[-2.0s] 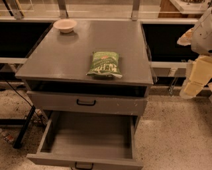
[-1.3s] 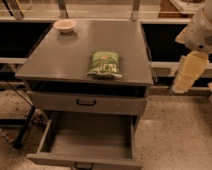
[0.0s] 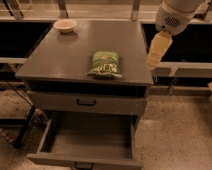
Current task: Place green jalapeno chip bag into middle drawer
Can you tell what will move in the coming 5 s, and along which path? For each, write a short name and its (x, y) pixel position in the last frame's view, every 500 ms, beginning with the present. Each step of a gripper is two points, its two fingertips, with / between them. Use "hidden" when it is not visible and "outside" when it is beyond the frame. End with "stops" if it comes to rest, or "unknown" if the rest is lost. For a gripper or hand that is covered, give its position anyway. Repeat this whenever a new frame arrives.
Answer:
robot gripper with yellow fingers: (150, 68)/(147, 65) (146, 72)/(145, 68) (139, 72)/(139, 67) (127, 67)/(128, 63) (119, 66)/(120, 62) (116, 66)/(118, 62) (110, 64)/(115, 59) (109, 66)/(114, 60) (104, 71)/(109, 63) (104, 76)/(108, 66) (108, 80)/(112, 68)

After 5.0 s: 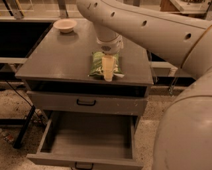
green jalapeno chip bag: (106, 65) (106, 65) (107, 65) (107, 65) (108, 64) (109, 63) (110, 62) (126, 59) (141, 56) (146, 58) (138, 67)
robot gripper with yellow fingers: (108, 80)/(112, 68) (109, 78)/(112, 68) (109, 76)/(111, 67) (110, 74)/(111, 68) (110, 72)/(111, 68) (111, 71)/(111, 68) (112, 70)/(113, 67) (128, 69)/(128, 65) (143, 68)/(143, 65) (149, 72)/(148, 67) (142, 81)/(142, 76)

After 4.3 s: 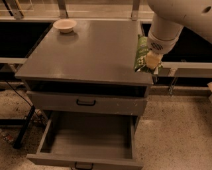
green jalapeno chip bag: (149, 55) (141, 64) (133, 74) (127, 82) (126, 88) (123, 96) (114, 113) (111, 115) (107, 118) (100, 121) (97, 123)
robot gripper with yellow fingers: (151, 68)/(151, 64) (145, 78)/(144, 73) (138, 87)/(137, 82) (134, 95)/(132, 90) (134, 100)/(132, 95) (133, 107)/(131, 102) (129, 123)/(126, 116) (127, 124)/(124, 118) (121, 126)/(118, 121) (114, 128)/(111, 123) (110, 130)/(107, 125)

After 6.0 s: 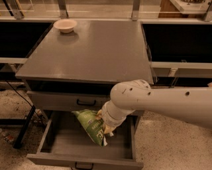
green jalapeno chip bag: (93, 126) (90, 127) (92, 126) (91, 131) (90, 135) (91, 136) (95, 136) (98, 137) (100, 137) (101, 138) (101, 138)
robot gripper with yellow fingers: (105, 133)/(103, 128) (102, 135)/(100, 130) (103, 134)/(101, 129) (102, 138)/(100, 133) (101, 142)/(98, 137) (102, 143)/(100, 138) (105, 144)/(103, 139) (108, 144)/(106, 140) (108, 144)/(107, 140) stops

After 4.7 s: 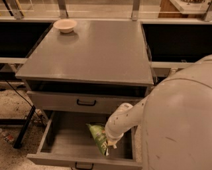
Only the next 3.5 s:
green jalapeno chip bag: (101, 138) (102, 139) (103, 139) (106, 136) (108, 138) (108, 138) (108, 139) (107, 141)
robot gripper with yellow fingers: (109, 145)/(108, 140) (110, 146)/(108, 141) (111, 146)/(109, 141) (113, 143)/(112, 139) (115, 145)/(113, 141) (115, 145)/(113, 141) (115, 147)/(112, 139) (115, 149)/(112, 136)

